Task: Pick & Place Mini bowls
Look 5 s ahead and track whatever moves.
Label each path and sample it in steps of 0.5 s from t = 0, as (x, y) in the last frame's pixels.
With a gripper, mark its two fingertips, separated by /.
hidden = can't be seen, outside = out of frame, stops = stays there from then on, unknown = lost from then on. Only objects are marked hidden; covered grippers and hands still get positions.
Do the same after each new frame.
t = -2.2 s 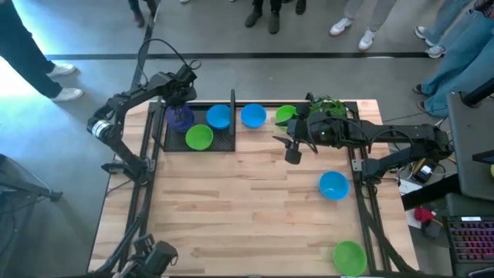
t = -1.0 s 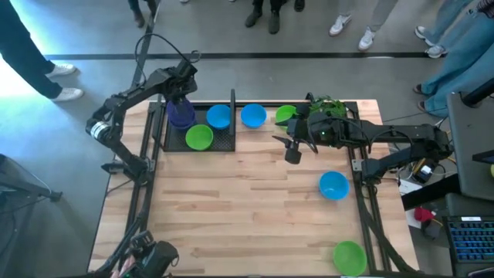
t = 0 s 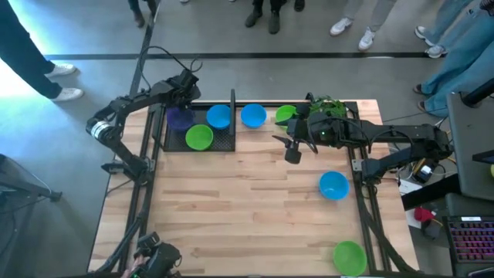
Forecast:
green mini bowl: (288, 117) (288, 117) (288, 117) (288, 117) (288, 117) (288, 117) (288, 117) (287, 117) (287, 117) hidden (254, 168)
robot's left gripper: (183, 98)/(185, 103) (185, 91)/(187, 95) (197, 99)/(200, 104) (212, 135)/(213, 142) (216, 147)/(216, 154) stops
robot's right gripper: (273, 136)/(275, 125) (273, 136)/(275, 125) (274, 137)/(277, 127) (280, 136)/(283, 126) (281, 122)/(287, 116) (279, 126)/(285, 120) (278, 129)/(283, 124) (278, 130)/(282, 124) (280, 127)/(281, 127) (275, 140)/(275, 140) (260, 176)/(260, 176)

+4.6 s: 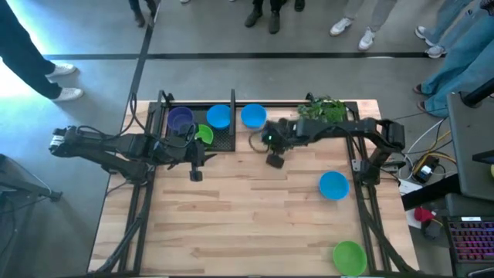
green mini bowl: hidden (254, 168) (252, 165) (249, 162) (249, 161) (249, 160) (248, 159) (246, 160) (238, 158) (221, 150) (205, 142)
robot's left gripper: (216, 147)/(217, 153) (216, 147)/(217, 154) (224, 160)/(224, 166) (234, 152)/(236, 157) (236, 150)/(239, 155) (236, 151)/(240, 155) (236, 151)/(239, 153) (237, 151)/(237, 151) (235, 151)/(235, 151) (222, 144)/(222, 144) (191, 133)/(191, 133)
robot's right gripper: (271, 146)/(271, 146) (259, 182)/(259, 182) (254, 180)/(254, 180) (254, 177)/(254, 177) (254, 175)/(254, 175) (254, 176)/(254, 176) (253, 173)/(253, 173) (252, 174)/(252, 174) (252, 179)/(250, 173) (252, 187)/(250, 178) (256, 186)/(255, 177)

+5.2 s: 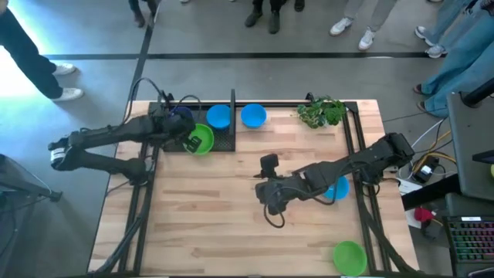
robot's left gripper: (188, 130)/(188, 130) (190, 124)/(190, 124) (194, 125)/(194, 125) (193, 125)/(195, 126) (195, 118)/(198, 121) (200, 121)/(203, 125) (208, 137)/(210, 141) stops
robot's right gripper: (256, 187)/(255, 177) (256, 186)/(255, 177) (257, 186)/(255, 177) (257, 186)/(255, 177) (257, 186)/(256, 177) (260, 176)/(260, 166) (260, 156)/(261, 148) (262, 140)/(263, 134) (260, 131)/(260, 126) (259, 128)/(259, 123) (256, 130)/(256, 125)

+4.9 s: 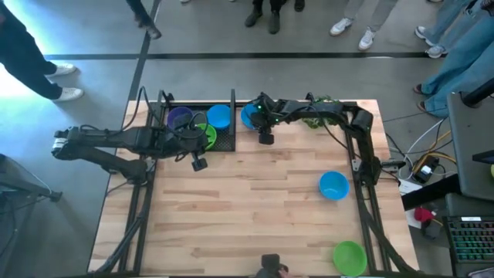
blue mini bowl: (253, 116) (259, 115) (257, 114) (252, 128) (251, 132) (251, 133) (251, 132) (251, 133) (249, 134) (243, 132) (234, 126)
robot's left gripper: (210, 137)/(211, 142) (210, 137)/(211, 142) (211, 137)/(212, 141) (222, 128)/(224, 133) (232, 123)/(235, 127) (233, 122)/(236, 126) (238, 121)/(241, 125) (239, 122)/(239, 122) (239, 122)/(239, 122) (238, 121)/(238, 121) (227, 115)/(227, 115)
robot's right gripper: (256, 130)/(256, 125) (258, 128)/(258, 128) (258, 129)/(258, 129) (254, 142)/(254, 142) (254, 144)/(254, 144) (254, 144)/(254, 144) (254, 145)/(254, 145) (253, 145)/(253, 145) (253, 146)/(252, 145) (253, 152)/(251, 146) (256, 154)/(255, 147)

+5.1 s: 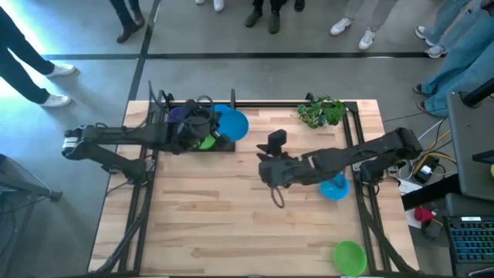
blue mini bowl: (232, 125) (211, 110) (207, 112) (212, 113) (216, 114) (219, 115) stops
robot's left gripper: (222, 112)/(222, 112) (200, 98)/(200, 98) (203, 100)/(203, 100) (212, 99)/(212, 99) (217, 101)/(217, 101) (216, 102)/(216, 103) (215, 101)/(216, 103) (213, 99)/(214, 102) (212, 101)/(214, 103) (206, 99)/(207, 101) (208, 128)/(209, 131)
robot's right gripper: (258, 153)/(258, 146) (264, 156)/(264, 148) (264, 156)/(264, 148) (264, 156)/(264, 148) (264, 156)/(264, 148) (264, 155)/(264, 148) (264, 155)/(264, 148) (264, 155)/(264, 148) (264, 155)/(264, 148) (271, 152)/(272, 145) (293, 164)/(294, 159)

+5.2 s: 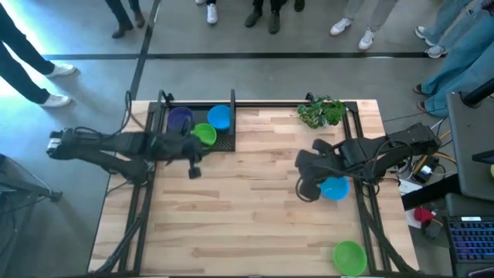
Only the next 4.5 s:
blue mini bowl: (333, 185) (333, 185) (334, 185) (334, 185) (332, 185) (327, 181) (304, 173) (278, 164) (259, 168) (253, 175)
robot's left gripper: (213, 145)/(214, 149) (220, 167)/(220, 171) stops
robot's right gripper: (301, 173)/(302, 169) (316, 182)/(319, 178) (317, 192)/(322, 188) (322, 194)/(326, 190) (318, 194)/(323, 190) (320, 192)/(320, 192) (301, 185)/(301, 185) (278, 174)/(278, 173) (259, 184)/(259, 184) (257, 191)/(257, 191)

